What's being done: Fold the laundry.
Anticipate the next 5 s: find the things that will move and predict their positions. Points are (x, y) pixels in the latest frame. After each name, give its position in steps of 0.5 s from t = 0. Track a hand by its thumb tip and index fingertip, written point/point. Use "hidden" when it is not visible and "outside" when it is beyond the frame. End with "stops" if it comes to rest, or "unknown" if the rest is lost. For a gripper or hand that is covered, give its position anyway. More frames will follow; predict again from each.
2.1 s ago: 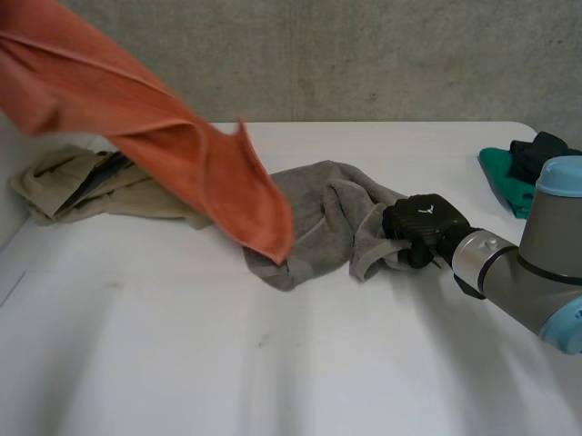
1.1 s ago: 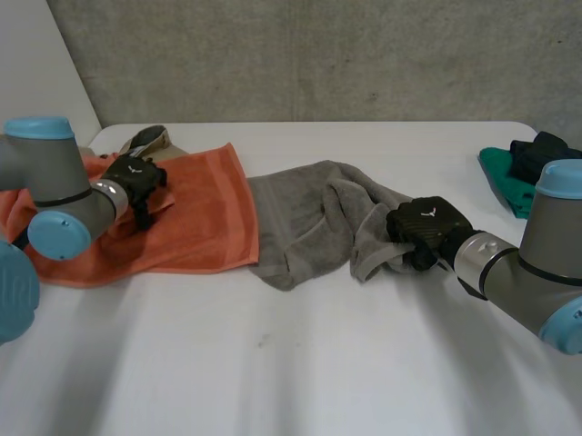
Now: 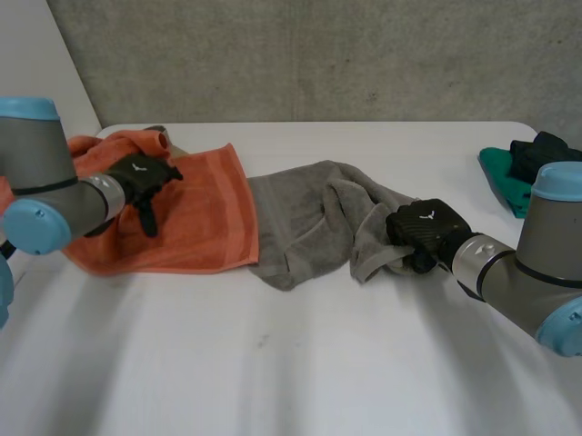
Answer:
orange towel: (129, 204) (136, 206) (77, 141) (82, 155) (86, 169) (91, 183) stops
gray towel: (320, 223) (320, 223) (320, 223) (332, 188) (343, 153) (355, 118) (353, 147) (307, 243) (303, 247) (298, 245) (287, 171)
left robot hand: (152, 233)/(181, 177) (174, 221)/(191, 198) (67, 84)/(71, 47) (138, 140)/(140, 97) (209, 196)/(209, 146) (279, 252)/(277, 195) (270, 225)/(271, 207) (198, 217)/(205, 204) (170, 271)/(188, 216) (144, 294)/(170, 224) (164, 300)/(189, 237)
right robot hand: (410, 263)/(395, 243) (411, 264)/(396, 245) (408, 266)/(392, 247) outside outside outside (420, 25)/(405, 14) (431, 236)/(421, 218) (406, 268)/(386, 211) (369, 238)/(349, 200) outside

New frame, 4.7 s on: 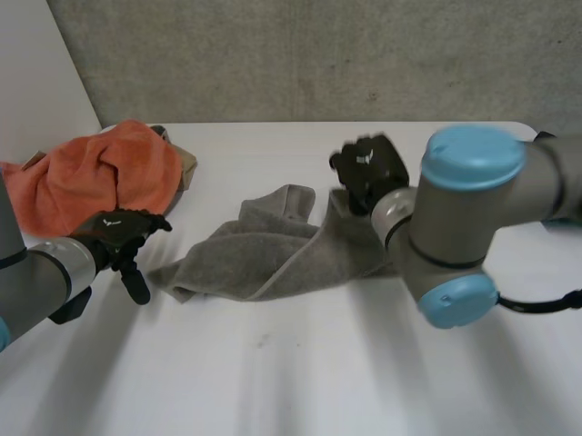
gray towel: (298, 243) (280, 123) (290, 131) (301, 140) (307, 165) (310, 200) (314, 217) (317, 229) (325, 171) (336, 65) (330, 156)
left robot hand: (143, 300)/(170, 228) (178, 300)/(202, 243) (146, 179)/(163, 142) (115, 58)/(125, 41) (119, 81)/(127, 71) (149, 201)/(156, 189) (145, 249)/(155, 234) (132, 279)/(147, 262) outside outside (169, 162)/(177, 147)
right robot hand: (355, 209)/(341, 183) outside outside (491, 32)/(486, 9) (481, 105)/(473, 82) (464, 228)/(452, 203) (475, 265)/(459, 240) (493, 281)/(473, 256) outside outside (501, 163)/(493, 144)

